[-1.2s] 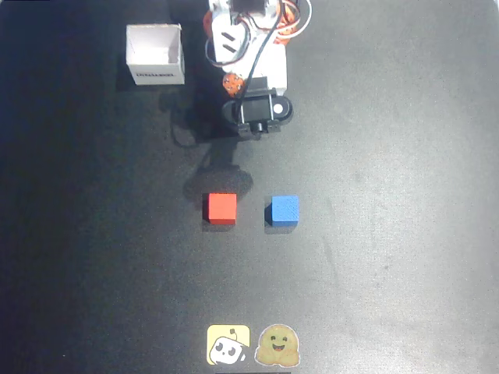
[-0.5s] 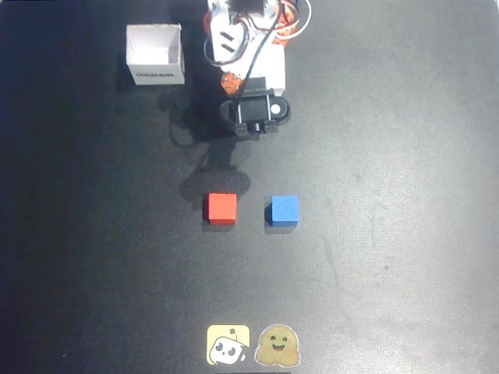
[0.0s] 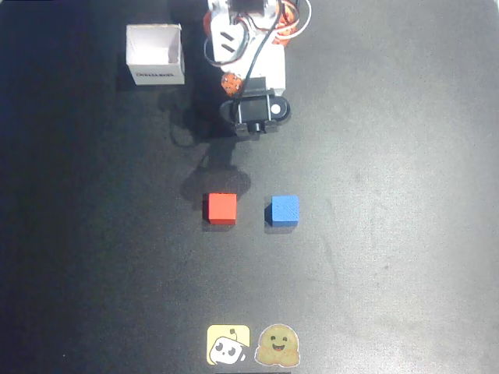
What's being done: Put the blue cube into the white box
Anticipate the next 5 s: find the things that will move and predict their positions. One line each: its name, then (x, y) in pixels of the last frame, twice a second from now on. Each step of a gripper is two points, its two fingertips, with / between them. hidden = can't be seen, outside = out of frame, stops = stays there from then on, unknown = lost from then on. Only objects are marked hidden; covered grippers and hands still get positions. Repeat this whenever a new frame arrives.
blue cube: (285, 211) (285, 211) (285, 211) hidden (284, 211) (283, 207) (283, 196) (191, 120) (150, 66) (149, 34) (161, 47)
gripper: (253, 133)/(253, 133) (255, 133)/(255, 133) (264, 155)/(264, 155) (294, 200)/(291, 178) (305, 217)/(301, 185) (299, 230)/(299, 214) (291, 216)/(294, 202) (172, 130)/(185, 120) (114, 48)/(129, 43) (130, 39)/(145, 34) (131, 41)/(156, 31)

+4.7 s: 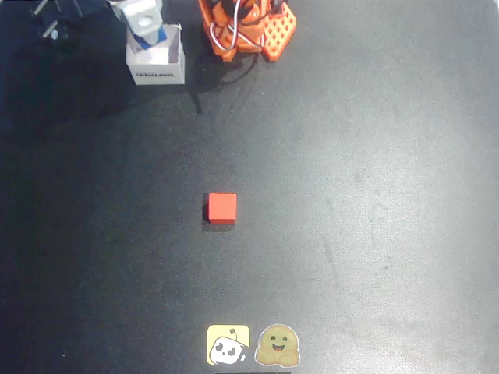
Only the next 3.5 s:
blue cube: (150, 34) (164, 51) hidden (164, 51) stops
gripper: (130, 39)/(146, 34) (131, 42)/(154, 33) (140, 130)/(140, 130) (247, 142)/(247, 142) (254, 130)/(254, 130) (256, 157)/(256, 157) (247, 150)/(247, 150) (248, 135)/(248, 135)

